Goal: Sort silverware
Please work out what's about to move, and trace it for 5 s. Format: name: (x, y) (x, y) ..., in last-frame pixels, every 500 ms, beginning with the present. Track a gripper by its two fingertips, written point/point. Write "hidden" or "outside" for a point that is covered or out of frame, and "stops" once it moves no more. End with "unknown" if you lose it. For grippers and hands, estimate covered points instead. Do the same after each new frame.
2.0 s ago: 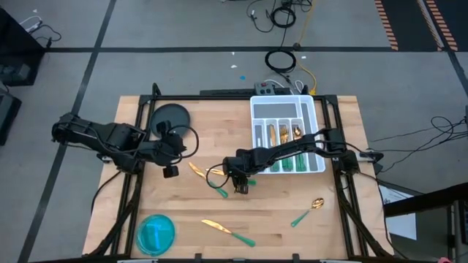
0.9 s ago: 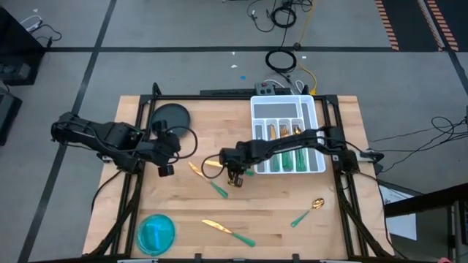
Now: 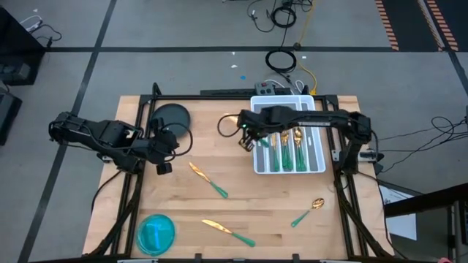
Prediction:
gold knife with green handle: (249, 131) (267, 129) (272, 129) (276, 129) (274, 136) (273, 141) (273, 145) (273, 145) (273, 146) stops
robot's right gripper: (250, 133)/(250, 133) (268, 132)/(268, 132) (271, 134)/(271, 134) (276, 134)/(276, 134) (273, 139)/(273, 139) (272, 145)/(272, 145) (272, 148)/(272, 148) (273, 149)/(273, 149) (273, 150)/(273, 150) stops

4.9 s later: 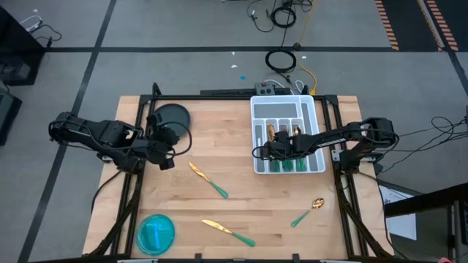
gold spoon with green handle: (308, 212) (308, 212) (308, 212) (308, 212) (307, 212) (306, 213) (306, 213) (304, 214) (301, 214) (302, 194) (308, 171)
robot's right gripper: (272, 153)/(273, 153) (268, 153)/(273, 153) (269, 143)/(273, 141) (308, 186)/(313, 182) (316, 196)/(326, 191) (314, 203)/(324, 199) (312, 206)/(319, 204) (315, 205)/(315, 205) (305, 199)/(305, 199) (304, 178)/(304, 178) (313, 147)/(313, 147)

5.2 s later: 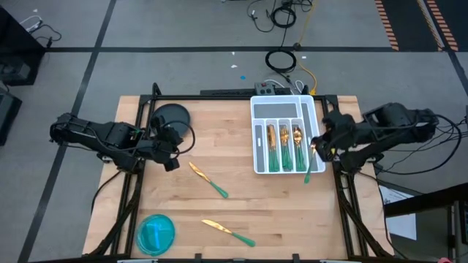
gold spoon with green handle: (312, 162) (320, 142) (316, 136) (313, 129) (305, 133) (301, 140) (299, 144) (299, 146) (302, 147) (304, 148) (298, 148)
robot's right gripper: (315, 141)/(315, 141) (324, 122)/(324, 122) (323, 109)/(323, 109) (313, 110)/(313, 110) (304, 113)/(304, 113) (301, 121)/(301, 121) (298, 124)/(298, 124) (297, 127)/(297, 127) (297, 129)/(298, 129) (297, 130)/(299, 127) (299, 125)/(301, 122)

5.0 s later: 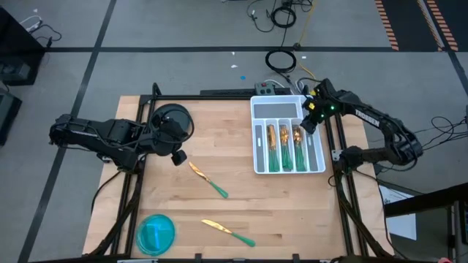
robot's left gripper: (188, 134)/(188, 135) (192, 136)/(193, 137) (199, 146)/(199, 148) (198, 155)/(198, 157) (202, 158)/(202, 160) (197, 171)/(197, 172) (193, 179)/(192, 181) stops
robot's right gripper: (299, 125)/(301, 122) (292, 116)/(293, 112) (270, 163)/(270, 157) (243, 199)/(243, 194) (235, 222)/(234, 216) (227, 224)/(228, 218) (229, 232)/(231, 226) (227, 232)/(229, 226) (229, 237)/(231, 231) (231, 238)/(233, 233) (243, 236)/(243, 235)

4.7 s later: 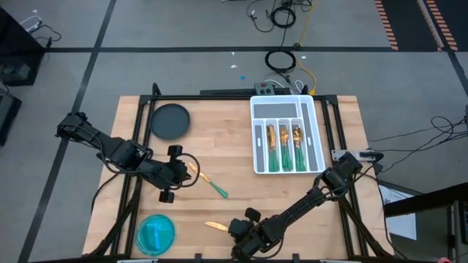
gold knife with green handle: (232, 232) (233, 231) (234, 231) (235, 230) (235, 230) (235, 230) (236, 229) (237, 228) (240, 227) (247, 198) (261, 174)
robot's right gripper: (240, 235)/(241, 231) (242, 235)/(242, 235) (240, 232)/(240, 232) (239, 230)/(239, 230) (238, 235)/(243, 224) (235, 232)/(239, 222) (241, 232)/(244, 225) (243, 230)/(243, 229) (241, 228)/(241, 228) (253, 201)/(253, 201) (272, 163)/(272, 163)

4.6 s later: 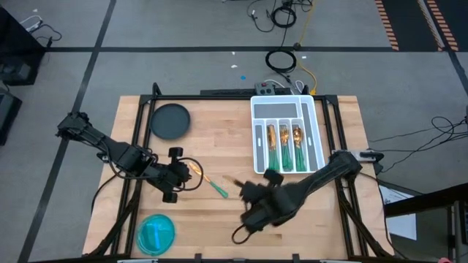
gold knife with green handle: (249, 191) (264, 170) (280, 149) (296, 128) (279, 129) (273, 136) (273, 142) (273, 145) stops
robot's left gripper: (191, 177)/(191, 178) (194, 178)/(194, 179) (199, 175)/(198, 176) (204, 169)/(204, 171) (204, 169)/(204, 170) (204, 169)/(204, 170) (204, 168)/(204, 170) (204, 168)/(204, 170) (203, 167)/(203, 169) (200, 173)/(200, 174) (210, 176)/(207, 183)
robot's right gripper: (254, 194)/(254, 194) (281, 155)/(281, 155) (311, 131)/(311, 131) (299, 131)/(299, 131) (277, 131)/(277, 131) (271, 137)/(271, 137) (271, 145)/(271, 145) (271, 146)/(271, 146) (268, 146)/(273, 146) (262, 128)/(267, 125) (281, 133)/(285, 125)

